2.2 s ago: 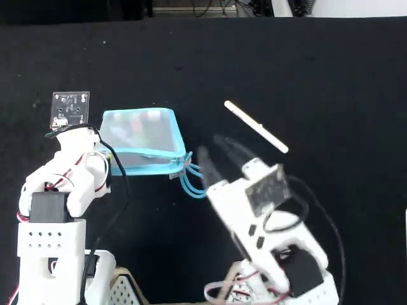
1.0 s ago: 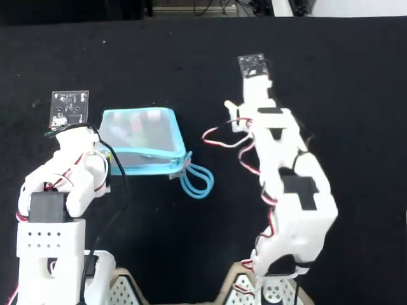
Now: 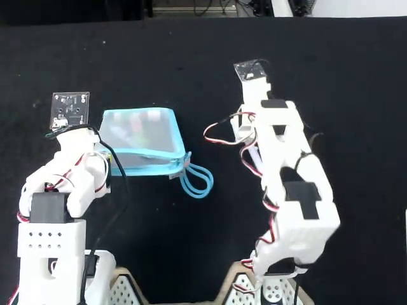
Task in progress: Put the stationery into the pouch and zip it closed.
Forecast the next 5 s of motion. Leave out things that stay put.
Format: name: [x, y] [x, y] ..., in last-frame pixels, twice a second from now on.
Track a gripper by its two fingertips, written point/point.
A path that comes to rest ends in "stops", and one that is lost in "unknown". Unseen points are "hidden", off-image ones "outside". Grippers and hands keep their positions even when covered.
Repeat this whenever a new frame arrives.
white pen: [252, 145] [252, 159] [255, 167] [255, 168] [256, 168] [256, 168] [256, 168] [256, 169] [252, 171] [251, 169] [251, 161]
right gripper: [244, 135]/[257, 132] [242, 142]/[253, 138] [239, 142]/[249, 138] [239, 142]/[248, 138] [240, 142]/[248, 138] [240, 142]/[248, 138] [240, 142]/[248, 138] [241, 141]/[248, 138] [240, 140]/[247, 138] [241, 136]/[249, 134] [245, 125]/[253, 125]

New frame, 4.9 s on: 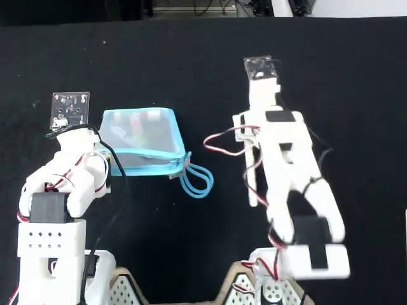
white pen: [251, 163] [252, 156] [238, 149] [234, 135] [213, 143] [201, 147] [200, 139] [207, 132] [225, 137] [230, 147] [248, 154]
right gripper: [244, 127]/[252, 126] [249, 118]/[258, 118] [232, 115]/[245, 114] [239, 109]/[254, 108] [218, 120]/[233, 116] [206, 127]/[220, 120] [206, 122]/[221, 114] [215, 115]/[229, 108] [230, 113]/[244, 110] [229, 114]/[243, 112] [248, 117]/[260, 117]

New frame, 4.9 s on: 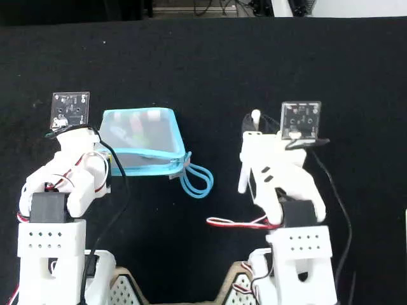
white pen: [249, 151] [247, 163] [244, 173] [242, 172] [242, 172] [242, 172] [242, 172] [242, 172] [243, 172] [247, 171] [251, 164]
right gripper: [249, 115]/[262, 114] [245, 125]/[254, 125] [239, 137]/[247, 137] [236, 139]/[246, 139] [235, 134]/[249, 133] [235, 136]/[250, 134] [235, 137]/[248, 136] [236, 138]/[247, 137] [237, 138]/[246, 137] [240, 134]/[249, 133] [247, 124]/[256, 124]

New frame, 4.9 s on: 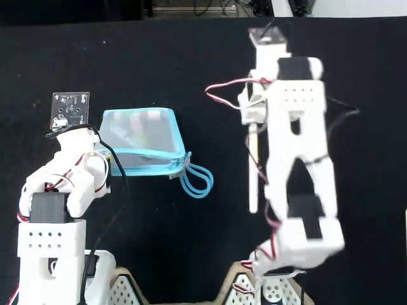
white pen: [253, 166] [244, 155] [211, 168] [184, 168] [173, 158] [157, 154] [148, 153] [142, 153] [141, 151] [126, 172] [123, 138]
right gripper: [249, 126]/[258, 126] [241, 119]/[252, 117] [203, 146]/[215, 135] [186, 163]/[196, 151] [175, 152]/[185, 141] [158, 148]/[166, 137] [152, 154]/[160, 145] [151, 159]/[159, 150] [153, 158]/[162, 148] [138, 194]/[143, 182] [143, 195]/[164, 163]

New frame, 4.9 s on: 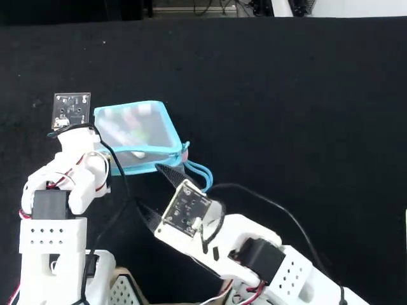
white pen: [123, 138] [123, 138] [123, 138] [123, 137] [123, 136] [121, 135] [114, 135] [109, 136] [105, 137] [104, 138] [115, 139]
translucent pouch with blue trim: [137, 138] [137, 138] [137, 138] [137, 137] [137, 136] [136, 136] [128, 139] [123, 144] [118, 148] [116, 152] [125, 154]
left gripper: [96, 149]/[100, 151] [96, 149]/[100, 151] [96, 149]/[100, 151] [96, 149]/[100, 151] [96, 149]/[100, 150] [94, 148]/[98, 149] [83, 146]/[87, 148] [77, 146]/[81, 149] [71, 147]/[75, 150] [68, 147]/[73, 151] [79, 147]/[83, 152]
right gripper: [135, 198]/[156, 165] [172, 180]/[195, 153] [169, 170]/[192, 145] [178, 163]/[192, 147] [183, 158]/[190, 151] [176, 165]/[187, 156] [168, 167]/[195, 143] [165, 174]/[191, 147] [163, 181]/[186, 151] [161, 187]/[181, 157] [164, 188]/[176, 173]

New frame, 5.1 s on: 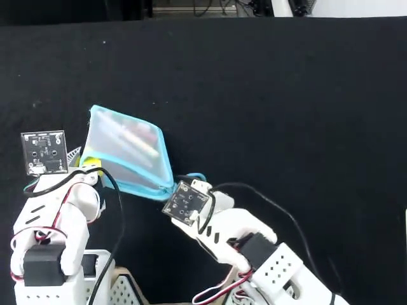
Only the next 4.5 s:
white pen: [117, 139] [117, 139] [111, 140] [111, 140] [115, 140] [120, 141] [126, 141] stops
right gripper: [165, 189]/[175, 177] [167, 189]/[174, 184] [159, 201]/[165, 187] [155, 207]/[164, 187] [156, 207]/[167, 187] [162, 205]/[170, 189] [170, 198]/[178, 182] [173, 196]/[180, 179] [173, 197]/[194, 167] [171, 199]/[198, 165]

